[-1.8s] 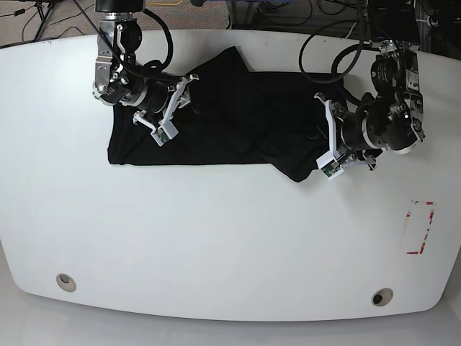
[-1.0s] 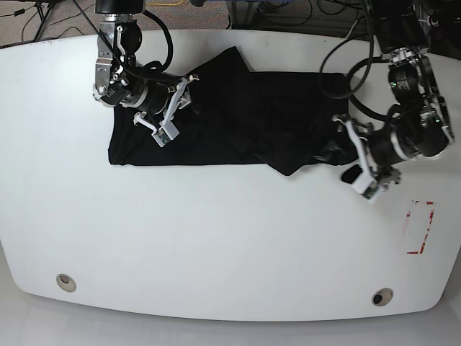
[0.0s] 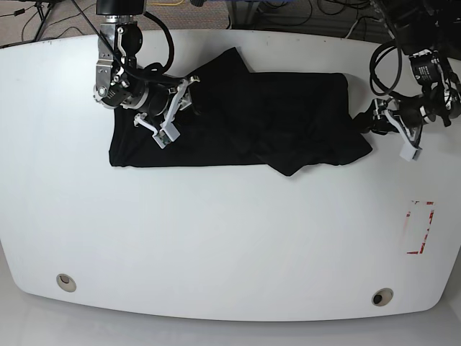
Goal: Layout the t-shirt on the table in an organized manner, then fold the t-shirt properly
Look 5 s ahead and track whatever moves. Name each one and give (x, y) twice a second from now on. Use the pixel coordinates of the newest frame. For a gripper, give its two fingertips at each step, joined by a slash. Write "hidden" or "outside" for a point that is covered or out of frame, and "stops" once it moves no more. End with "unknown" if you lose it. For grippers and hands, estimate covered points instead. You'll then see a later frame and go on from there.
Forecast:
black t-shirt: (235, 118) (234, 119) (237, 121) (234, 121) (229, 120) stops
robot's left gripper: (370, 134)/(354, 133) (350, 146)/(334, 143) (347, 149)/(346, 149) (334, 161)/(332, 159) (287, 140)/(285, 137) (265, 130)/(258, 112) (287, 158)/(273, 130) (323, 162)/(309, 145) (277, 153)/(268, 139) (238, 177)/(229, 161) (259, 159)/(250, 143)

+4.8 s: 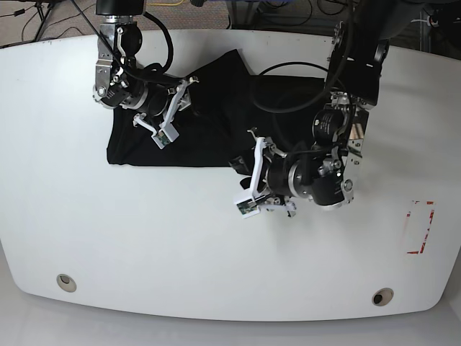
black t-shirt: (225, 120) (225, 118) (225, 118) (225, 119) (223, 121) (222, 123) (223, 123) (224, 123) (225, 123) (229, 124) (233, 132)
robot's left gripper: (241, 182)/(232, 164) (285, 127)/(276, 112) (290, 126)/(281, 111) (323, 158)/(311, 143) (330, 131)/(326, 127) (319, 131)/(318, 130) (325, 133)/(324, 132) stops
robot's right gripper: (202, 113)/(187, 121) (202, 113)/(187, 122) (202, 114)/(187, 122) (202, 115)/(187, 124) (201, 117)/(186, 126) (201, 137)/(179, 149) (136, 150)/(102, 146) (120, 135)/(95, 125) (150, 136)/(125, 128) (165, 136)/(154, 134) (163, 153)/(161, 154)

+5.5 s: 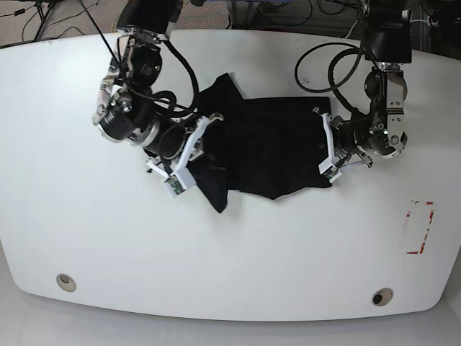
black t-shirt: (254, 141) (264, 150) (267, 151) (267, 151) (269, 154) (266, 156) (272, 151) stops
robot's left gripper: (317, 139)/(317, 139) (311, 140)/(310, 140) (306, 141)/(305, 140) (303, 141)/(302, 140) (302, 141)/(301, 140) (292, 138)/(291, 138) (307, 145)/(303, 142) (318, 159)/(299, 146) (400, 190)/(379, 179) (376, 210)/(354, 192) (297, 165)/(297, 164)
robot's right gripper: (221, 168)/(219, 169) (258, 173)/(256, 174) (280, 172)/(278, 174) (292, 174)/(281, 183) (331, 166)/(299, 196) (338, 161)/(309, 197) (320, 154)/(293, 191) (318, 150)/(291, 187) (274, 163)/(243, 193) (271, 187)/(243, 214) (259, 219)/(246, 231)

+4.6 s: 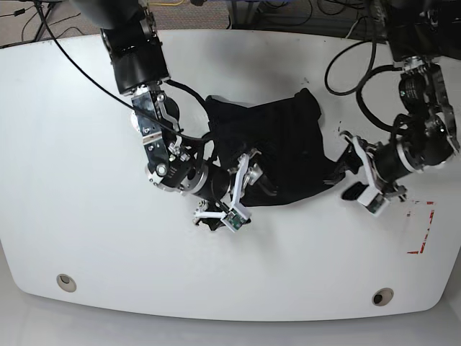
black t-shirt: (269, 150) (271, 150) (272, 149) (259, 141) (256, 141) (256, 141) (256, 142) (260, 144) stops
robot's left gripper: (349, 201)/(333, 186) (287, 152)/(286, 151) (283, 121)/(283, 121) (289, 143)/(288, 142) (294, 192)/(293, 192) (277, 176)/(276, 175) (270, 139)/(269, 138) (283, 152)/(282, 151) (301, 173)/(300, 173) (278, 196)/(277, 196) (223, 181)/(222, 181)
robot's right gripper: (271, 195)/(247, 219) (257, 219)/(244, 228) (247, 198)/(236, 206) (221, 162)/(210, 169) (209, 147)/(196, 155) (220, 170)/(207, 179) (217, 168)/(204, 175) (215, 139)/(203, 145) (223, 141)/(210, 148) (196, 157)/(182, 167) (164, 169)/(149, 176)

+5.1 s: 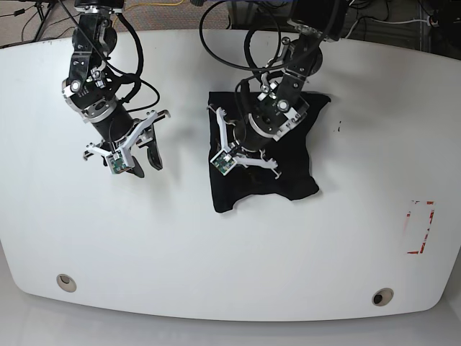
black t-shirt: (263, 146) (277, 146) (344, 142) (418, 134) (447, 127) (454, 124) stops
robot's left gripper: (221, 170)/(220, 169) (232, 152)/(232, 151) (320, 141)/(320, 141) (397, 133)/(397, 133) (424, 129)/(424, 128) (407, 169)/(407, 168) (349, 165)/(349, 165) (329, 77)/(329, 77) (321, 4)/(321, 4) outside outside
robot's right gripper: (160, 169)/(145, 176) (163, 165)/(148, 172) (163, 165)/(149, 172) (167, 162)/(153, 170) (168, 160)/(154, 168) (167, 157)/(153, 165) (155, 155)/(140, 161) (156, 89)/(142, 94) (163, 19)/(148, 24) outside outside

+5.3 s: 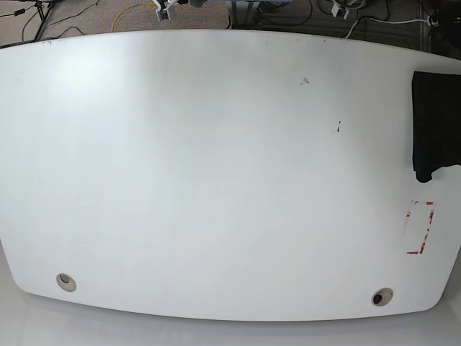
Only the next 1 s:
robot's left gripper: outside (314, 9)/(314, 9) (314, 6)/(314, 6)
robot's right gripper: (194, 2)/(183, 2) (190, 9)/(179, 8) (188, 10)/(178, 9)

